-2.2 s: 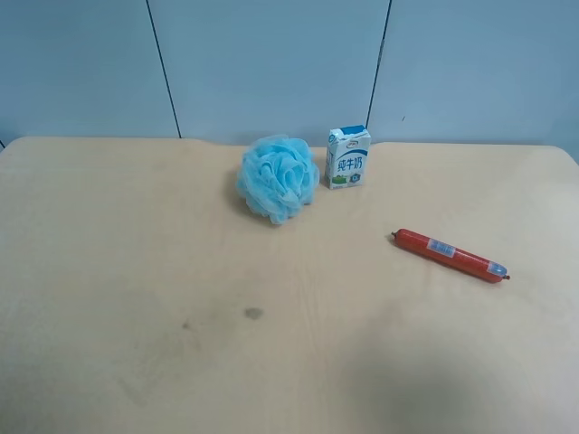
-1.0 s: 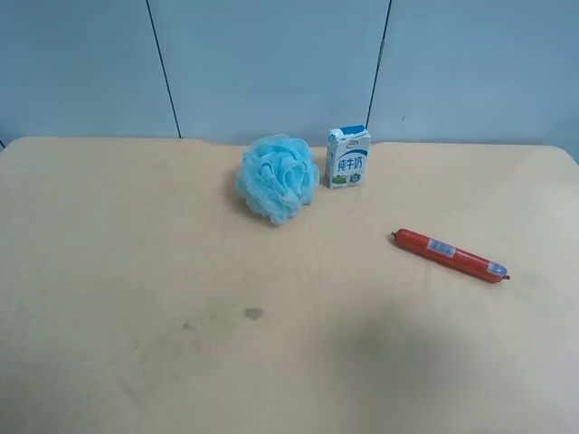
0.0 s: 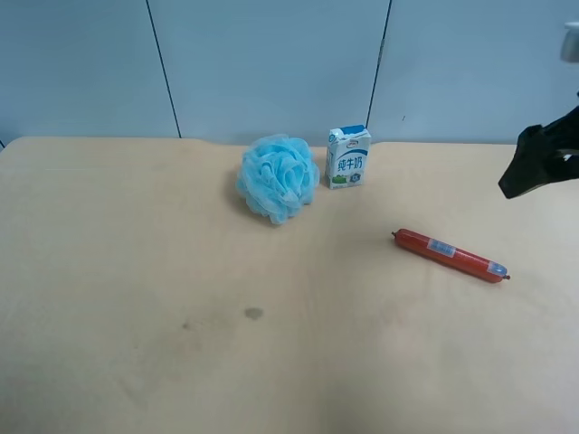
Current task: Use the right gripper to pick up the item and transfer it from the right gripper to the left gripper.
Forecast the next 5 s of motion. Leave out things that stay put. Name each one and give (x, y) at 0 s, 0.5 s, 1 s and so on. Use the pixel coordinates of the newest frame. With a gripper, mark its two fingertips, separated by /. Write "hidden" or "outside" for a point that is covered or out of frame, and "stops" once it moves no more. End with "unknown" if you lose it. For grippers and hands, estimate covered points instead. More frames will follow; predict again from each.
right gripper: (506, 195)/(501, 185) (485, 234)/(479, 226) (469, 266)/(464, 257) (463, 280)/(460, 267) (465, 276)/(463, 259) (462, 271)/(461, 253) (459, 270)/(461, 246) (456, 268)/(459, 244) (449, 266)/(454, 242) (443, 281)/(450, 252) (443, 278)/(449, 249)

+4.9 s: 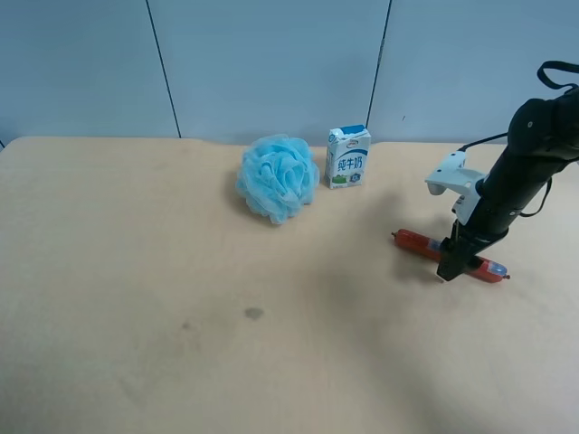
red wrapped sausage: (451, 256) (451, 256) (451, 256) (451, 256) (452, 246) (433, 226) (399, 204) (374, 186) (360, 174) (342, 159) (316, 122)
right gripper: (443, 278)/(450, 250) (442, 275)/(449, 247) (445, 269)/(451, 249) (447, 265)/(452, 250) (449, 253)/(454, 240) (430, 234)/(435, 220) (398, 214)/(401, 199) (375, 196)/(377, 181) (362, 185)/(365, 170) (346, 173)/(350, 159) (323, 138)/(329, 124)

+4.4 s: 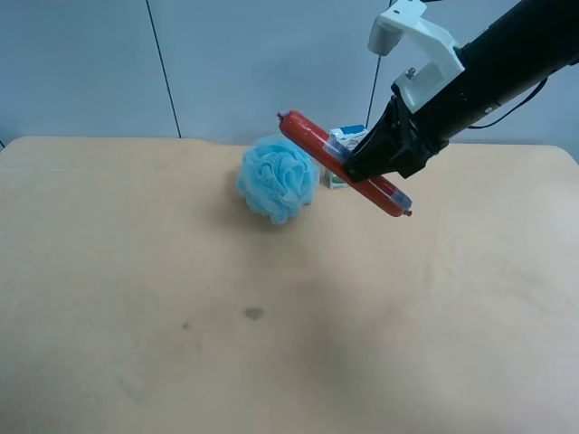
red wrapped sausage: (345, 164) (319, 126) (294, 89) (273, 70) (256, 68) (240, 66) (239, 66) (238, 66) (237, 66) (219, 66) (193, 87)
left gripper: outside outside (106, 23)/(96, 61) (137, 19)/(123, 53) (196, 11)/(174, 38) (249, 4)/(220, 23) (246, 2)/(224, 15) (244, 1)/(227, 8) (244, 1)/(227, 9) (228, 5)/(212, 15) (205, 32)/(193, 39)
right gripper: (349, 177)/(353, 163) (325, 142)/(332, 128) (302, 107)/(311, 93) (280, 89)/(291, 75) (261, 87)/(272, 73) (243, 85)/(255, 70) (243, 84)/(255, 70) (242, 84)/(254, 70) (245, 83)/(257, 70) (298, 58)/(306, 63) (415, 57)/(422, 61)

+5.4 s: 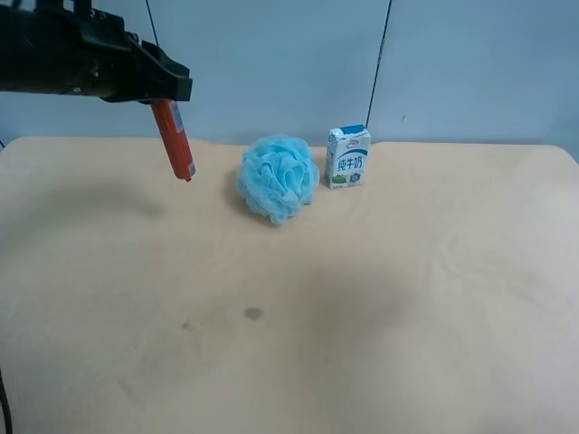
red wrapped sausage: (170, 125) (179, 149) (186, 181) (188, 192) (190, 207) (199, 204) (205, 200) (196, 202) stops
left gripper: (190, 89)/(183, 85) (201, 114)/(194, 109) (214, 150)/(205, 143) (217, 163)/(207, 155) (221, 179)/(211, 172) (217, 179)/(217, 173) (204, 158)/(216, 153) (188, 115)/(200, 109) (103, 74)/(93, 77) outside outside

